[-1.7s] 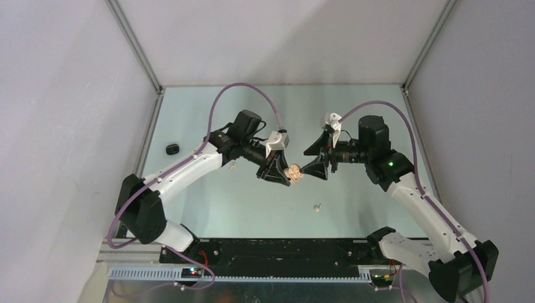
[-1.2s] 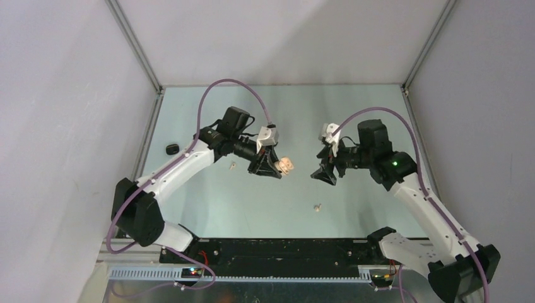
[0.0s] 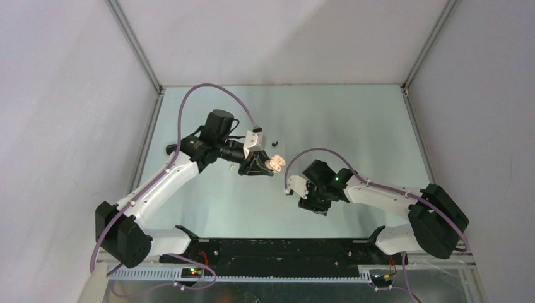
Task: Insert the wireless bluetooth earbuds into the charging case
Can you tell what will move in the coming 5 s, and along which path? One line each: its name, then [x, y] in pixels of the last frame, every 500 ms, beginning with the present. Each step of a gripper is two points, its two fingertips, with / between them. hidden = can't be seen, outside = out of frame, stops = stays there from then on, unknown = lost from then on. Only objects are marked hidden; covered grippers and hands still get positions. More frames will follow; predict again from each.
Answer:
robot's right gripper: [315, 212]/[317, 201] [319, 197]/[322, 186] [322, 175]/[328, 166] [330, 176]/[337, 168] [325, 184]/[331, 176] [324, 191]/[329, 183] [319, 191]/[324, 182] [317, 186]/[322, 179] [320, 183]/[323, 179] [319, 187]/[321, 181] [317, 187]/[319, 183]

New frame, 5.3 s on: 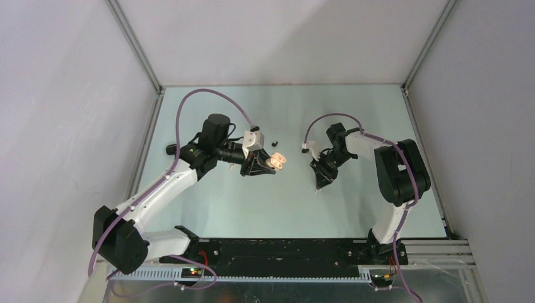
white charging case: [277, 160] [277, 159] [280, 150] [283, 148] [286, 155] stops
white earbud: [317, 189] [318, 189] [327, 158] hidden [290, 149] [288, 150] [286, 149] stops
robot's left gripper: [276, 166]/[276, 172] [276, 165]/[276, 171] [280, 157]/[281, 162] [284, 154]/[286, 158] [287, 162]/[287, 167] [288, 164]/[288, 168] [288, 160]/[288, 164] stops
robot's right gripper: [317, 187]/[318, 185] [319, 187]/[320, 185] [328, 155]/[329, 153] [311, 133]/[313, 131] [292, 143]/[294, 140] [287, 148]/[289, 145] stops

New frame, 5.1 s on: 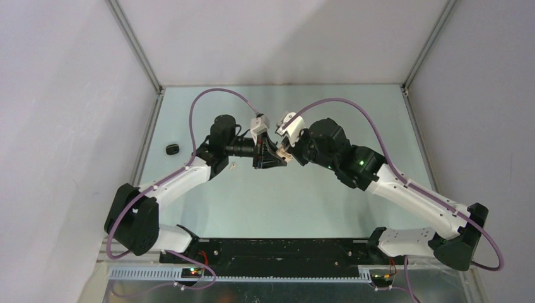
white charging case: [284, 153] [283, 154] [282, 156] [281, 159] [280, 161] [279, 161] [277, 161] [276, 163] [274, 164] [271, 165] [268, 165]
white earbud: [283, 149] [281, 150] [280, 151] [279, 154] [278, 157] [277, 157] [276, 157] [275, 157] hidden hidden hidden
robot's left gripper: [287, 159]/[287, 164] [286, 159]/[286, 163] [285, 162]/[285, 166] [284, 164]/[283, 168] [283, 165]/[282, 170] [282, 166]/[282, 170] [281, 166]/[280, 171] [280, 167]/[280, 172] [280, 168]/[280, 173] [277, 170]/[277, 175] [274, 170]/[274, 175]
robot's right gripper: [285, 146]/[287, 144] [283, 147]/[285, 144] [282, 149]/[284, 146] [282, 151]/[283, 149] [280, 153]/[282, 151] [279, 153]/[281, 150] [276, 153]/[278, 151] [275, 155]/[277, 152] [274, 155]/[276, 153] [271, 158]/[272, 156] [270, 161]/[271, 158]

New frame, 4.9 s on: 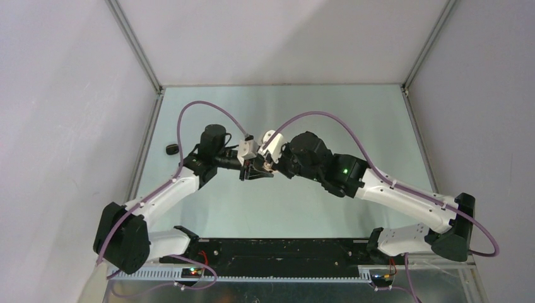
robot's right gripper: [270, 160]/[271, 157] [267, 159]/[268, 156] [267, 154]/[268, 152] [269, 152]/[270, 149] [270, 155]/[271, 152] [270, 155]/[271, 152] [269, 158]/[270, 155] [269, 159]/[270, 156] [268, 160]/[269, 158] [264, 165]/[268, 152] [282, 139]/[294, 118]

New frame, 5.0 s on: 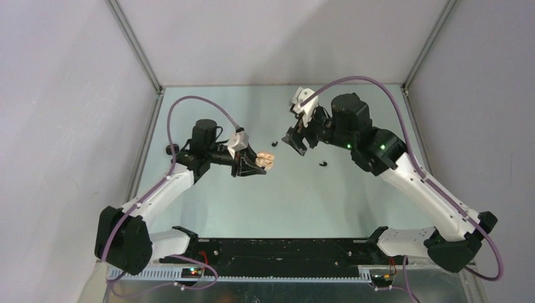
white charging case: [265, 160] [249, 152] stops
white earbud: [262, 162] [247, 155] stops
robot's left gripper: [267, 166]/[266, 171] [253, 157]/[253, 163] stops
robot's right gripper: [282, 138]/[294, 118] [250, 141]/[258, 131] [234, 156]/[242, 152] [230, 163]/[237, 161] [226, 164]/[232, 162] [231, 167]/[236, 165] stops

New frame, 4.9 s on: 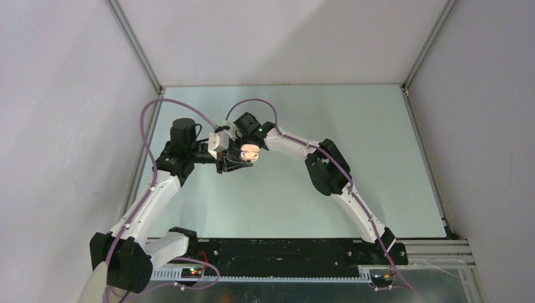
white charging case: [249, 152] [249, 152] [249, 152] [249, 152] [249, 152] [251, 150] [257, 146] [261, 143] [260, 148] [259, 150] hidden
robot's left gripper: [253, 158]/[253, 164] [253, 158]/[253, 164] [253, 158]/[253, 164] [253, 158]/[253, 164] [253, 158]/[253, 164] [253, 154]/[253, 160] [259, 152]/[261, 157] [262, 148]/[265, 152] [266, 152]/[268, 157] stops
robot's right gripper: [234, 168]/[239, 165] [233, 168]/[238, 165] [232, 169]/[237, 166] [234, 168]/[236, 166] [239, 165]/[241, 164] [291, 121]/[293, 120] [297, 122]/[299, 119] [275, 145]/[276, 142] stops

